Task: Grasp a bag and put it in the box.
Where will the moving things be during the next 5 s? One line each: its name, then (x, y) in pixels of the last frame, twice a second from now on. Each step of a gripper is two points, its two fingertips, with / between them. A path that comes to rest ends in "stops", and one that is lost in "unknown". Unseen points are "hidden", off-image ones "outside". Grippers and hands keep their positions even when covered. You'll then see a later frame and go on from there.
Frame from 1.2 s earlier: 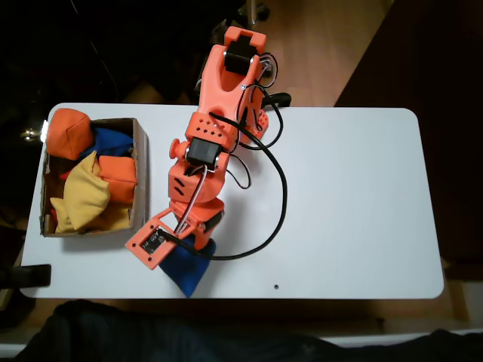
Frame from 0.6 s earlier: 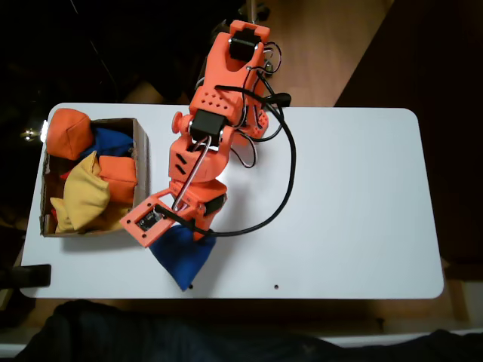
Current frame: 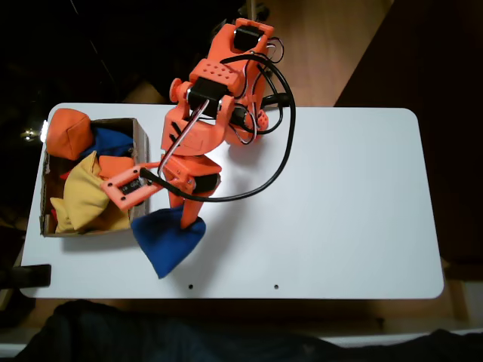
blue bean bag: (167, 238) (138, 215) (108, 187) (80, 158) (60, 134) (57, 133) (53, 142) (57, 151) (69, 157) (81, 162) (85, 165)
gripper: (177, 222)/(180, 226) (155, 206)/(158, 210) (120, 179)/(121, 183) (100, 155)/(98, 158) (82, 136)/(78, 138) (74, 134)/(69, 135) (61, 143)/(55, 144) (75, 154)/(69, 156) (86, 159)/(82, 161) (96, 160)/(92, 163) (97, 159)/(84, 170)

